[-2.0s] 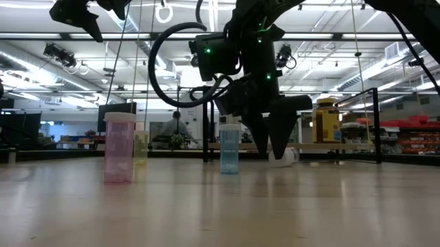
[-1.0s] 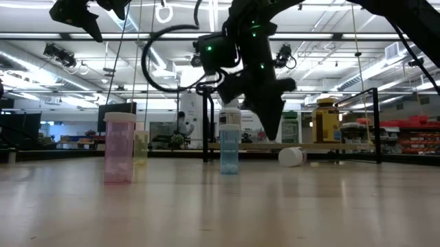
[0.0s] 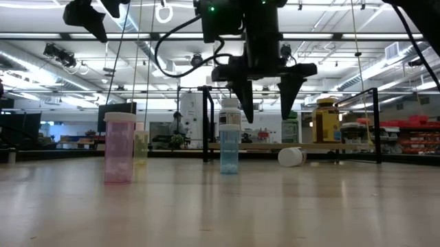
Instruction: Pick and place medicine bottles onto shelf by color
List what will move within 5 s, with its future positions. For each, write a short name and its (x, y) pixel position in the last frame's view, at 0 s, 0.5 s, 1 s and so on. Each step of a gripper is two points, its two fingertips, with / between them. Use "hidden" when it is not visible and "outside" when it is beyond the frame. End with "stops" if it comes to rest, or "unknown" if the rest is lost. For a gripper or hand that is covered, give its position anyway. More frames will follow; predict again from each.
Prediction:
small white medicine bottle: (292, 157) (292, 157) (294, 157) (295, 157) (296, 157) (295, 157) (294, 142) (274, 78) (272, 84) (270, 114) (272, 127)
robot's left gripper: (105, 42)/(117, 19) (132, 22)/outside (109, 16)/outside (105, 18)/outside (101, 19)/outside (101, 19)/outside (101, 18)/outside outside outside outside (152, 5)/outside
robot's right gripper: (252, 123)/(286, 120) (254, 128)/(288, 130) (271, 149)/(304, 151) (273, 163)/(304, 167) (276, 163)/(305, 166) (283, 165)/(303, 167) (282, 154)/(303, 155) (268, 61)/(289, 66) (266, 74)/(281, 79) (264, 103)/(278, 108) (265, 117)/(279, 121)

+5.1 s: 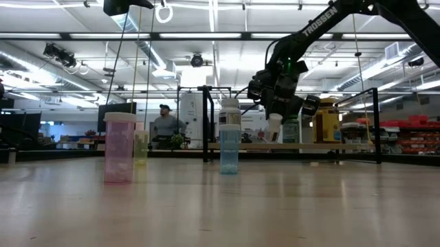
small white medicine bottle: (273, 128) (276, 132) (281, 149) (288, 155) (289, 159) (280, 160) (271, 161) stops
robot's left gripper: (152, 5)/outside (152, 5)/outside (152, 3)/outside (152, 3)/outside (152, 16)/outside (150, 9)/outside outside outside stops
robot's right gripper: (266, 118)/(280, 122) (267, 118)/(283, 123) (264, 113)/(281, 119) (273, 78)/(285, 88) (271, 59)/(275, 74) (274, 115)/(280, 127) (244, 113)/(258, 127) (235, 105)/(246, 120) (237, 110)/(238, 121) (225, 112)/(224, 119) (226, 113)/(223, 119)

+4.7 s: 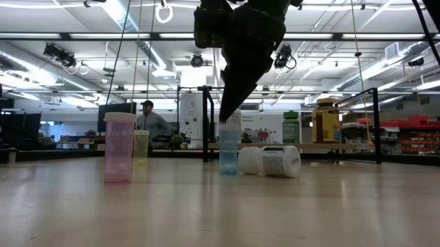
blue pill vial: (229, 149) (229, 149) (229, 149) (229, 149) (229, 149) (229, 149) (229, 149) (236, 132) (233, 121) stops
robot's right gripper: (226, 112)/(224, 119) (232, 124)/(229, 129) (228, 126)/(226, 131) (227, 126)/(225, 130) (234, 137)/(232, 140) (227, 134)/(226, 138) (228, 135)/(227, 137) (232, 121)/(233, 123) (222, 106)/(228, 109) (229, 108)/(234, 110) (228, 108)/(233, 111)

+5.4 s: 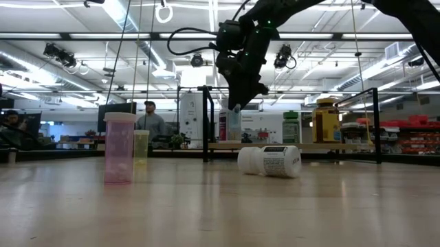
blue pill vial: (234, 121) (234, 129) (228, 123) (221, 121) (220, 127) (222, 129) stops
robot's right gripper: (229, 109)/(235, 112) (228, 121)/(234, 123) (223, 114)/(229, 116) (216, 116)/(223, 118) (212, 122)/(219, 124) (216, 123)/(223, 125) (217, 120)/(228, 123) (237, 113)/(249, 117) (256, 70)/(268, 80) (232, 95)/(253, 109) (231, 139)/(253, 147)

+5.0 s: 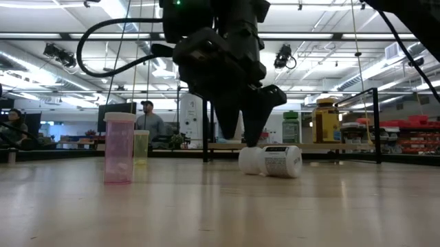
small white medicine bottle: (272, 161) (280, 158) (299, 158) (312, 158) (312, 158) (316, 158) (310, 159) (309, 160) (315, 161) (318, 161) (292, 146)
robot's right gripper: (231, 139)/(253, 147) (238, 137)/(256, 144) (272, 166)/(285, 162) (304, 158)/(305, 153) (298, 160)/(296, 156) (309, 152)/(306, 152) (253, 104)/(253, 104) (302, 105)/(298, 120) (285, 141)/(287, 152) (291, 167)/(294, 172) (314, 176)/(312, 176)

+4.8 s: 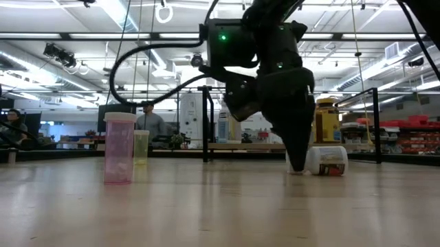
small white medicine bottle: (317, 161) (254, 125) (174, 81) (183, 105) (224, 139) (249, 157) (239, 158) stops
robot's left gripper: outside outside outside outside (125, 5)/outside (129, 11)/outside (134, 10)/outside (138, 4)/outside (133, 0)/outside outside outside
robot's right gripper: (305, 174)/(305, 176) (260, 143)/(264, 147) (145, 60)/(158, 71) (158, 80)/(174, 90) (207, 136)/(222, 141) (228, 163)/(242, 166) (202, 156)/(214, 161) (221, 126)/(230, 134) (207, 127)/(215, 137) (217, 165)/(228, 170) (212, 164)/(220, 168)

